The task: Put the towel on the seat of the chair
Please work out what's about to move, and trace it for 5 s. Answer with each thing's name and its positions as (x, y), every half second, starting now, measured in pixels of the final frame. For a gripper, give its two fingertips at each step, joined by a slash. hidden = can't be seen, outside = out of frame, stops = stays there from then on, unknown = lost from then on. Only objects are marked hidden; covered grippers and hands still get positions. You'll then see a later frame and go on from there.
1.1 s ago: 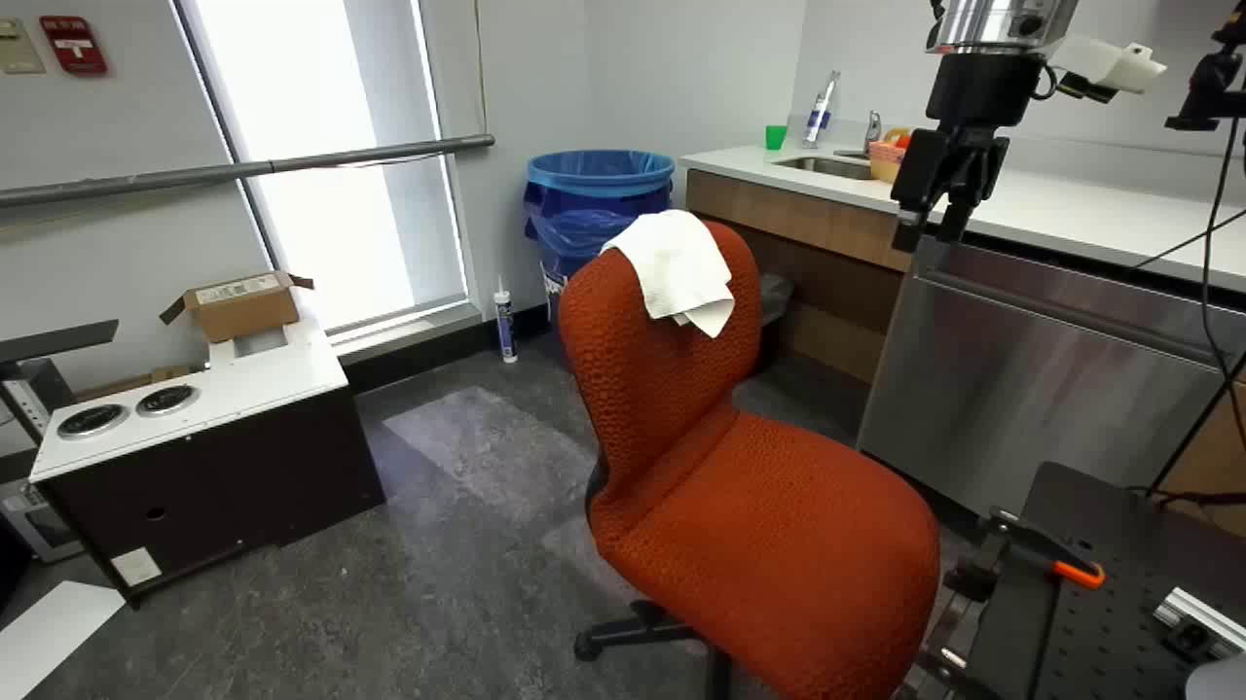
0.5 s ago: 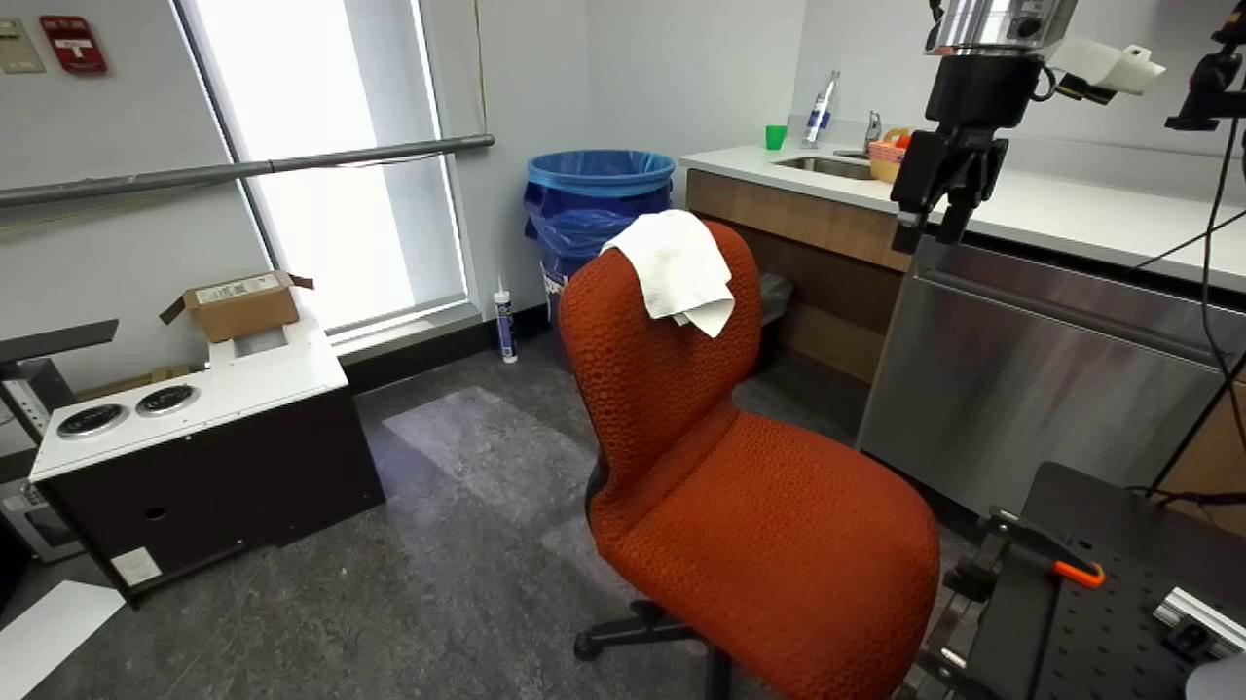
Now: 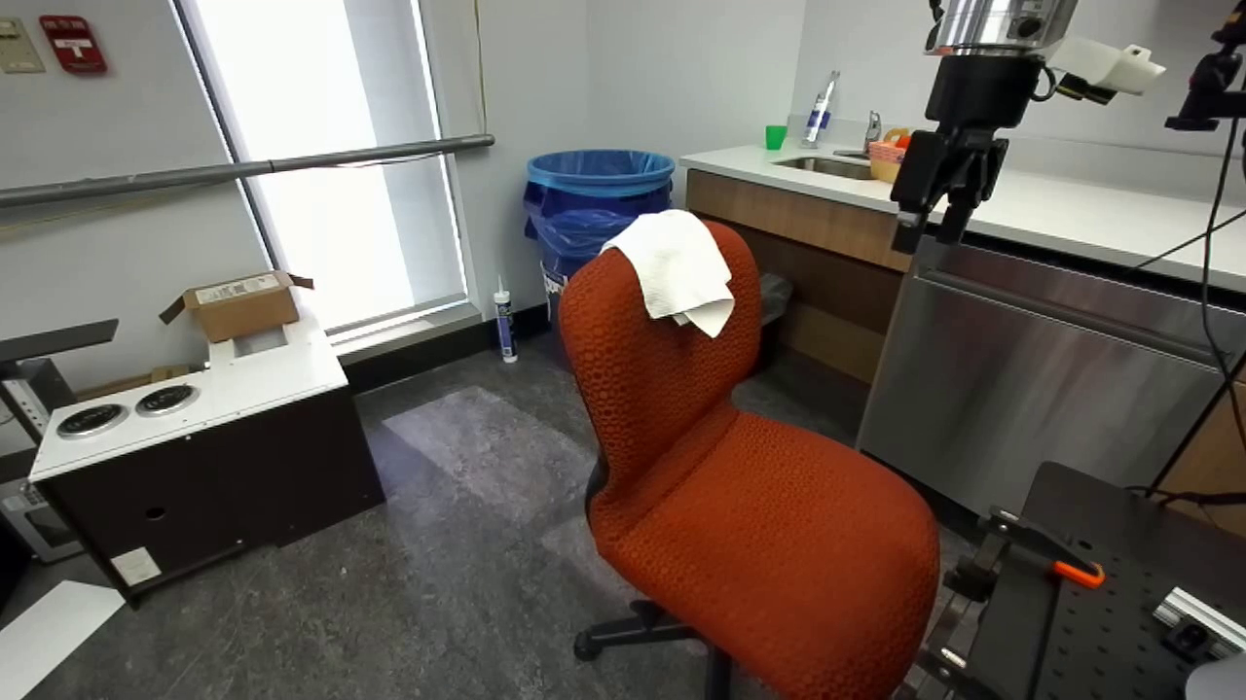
white towel: (676, 266) (676, 266) (676, 266) (676, 266) (676, 266) (676, 266) (676, 266) (676, 266) (679, 265) (681, 264) (692, 298)
gripper: (947, 241)/(906, 250) (947, 241)/(905, 251) (906, 233)/(864, 243) (812, 220)/(768, 230) (743, 211)/(696, 219) (712, 204)/(662, 208) (690, 209)/(640, 210) (691, 230)/(643, 235) (674, 230)/(653, 233) (675, 228)/(675, 228) (697, 267)/(697, 267)

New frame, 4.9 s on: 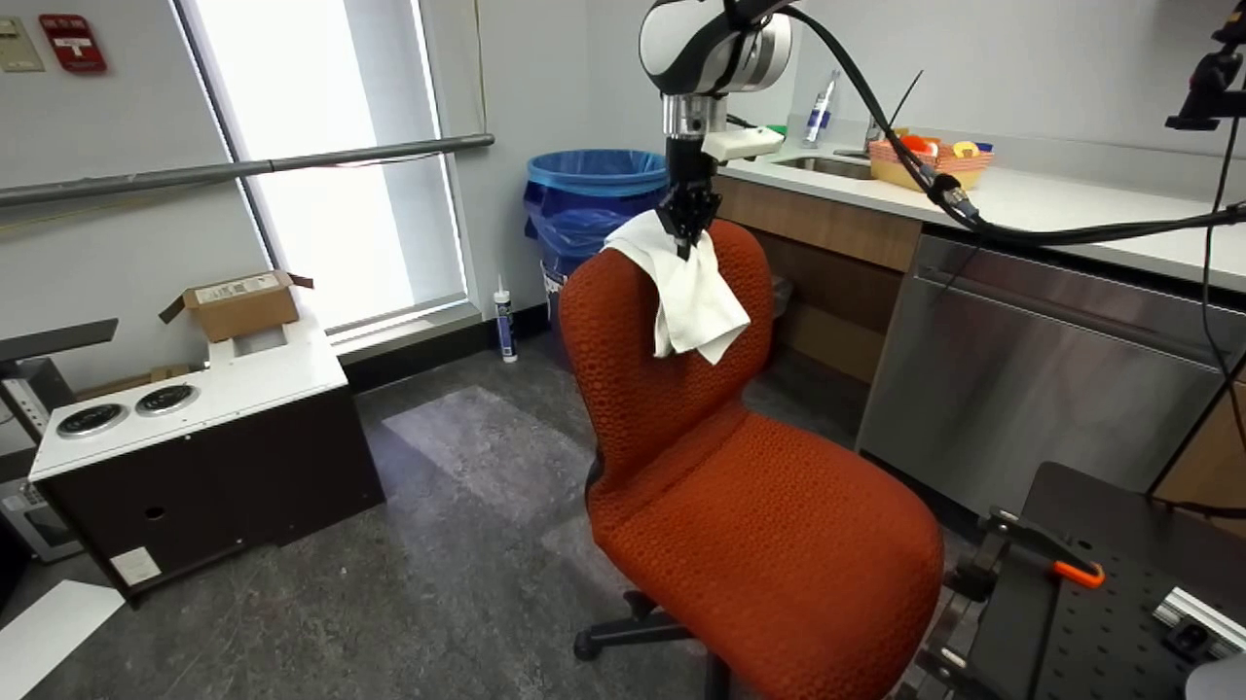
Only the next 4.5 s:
white towel: (685, 288) (738, 361) (759, 410) (764, 447) (772, 465) (782, 484) (768, 476) (759, 474) (760, 493) (761, 512)
gripper: (690, 259)/(690, 259) (761, 343)/(761, 343) (778, 391)/(778, 391) (778, 385)/(778, 385) (783, 396)/(783, 396) (802, 423)/(802, 423) (777, 406)/(777, 406) (767, 403)/(767, 403) (770, 401)/(765, 407) (778, 386)/(754, 414)

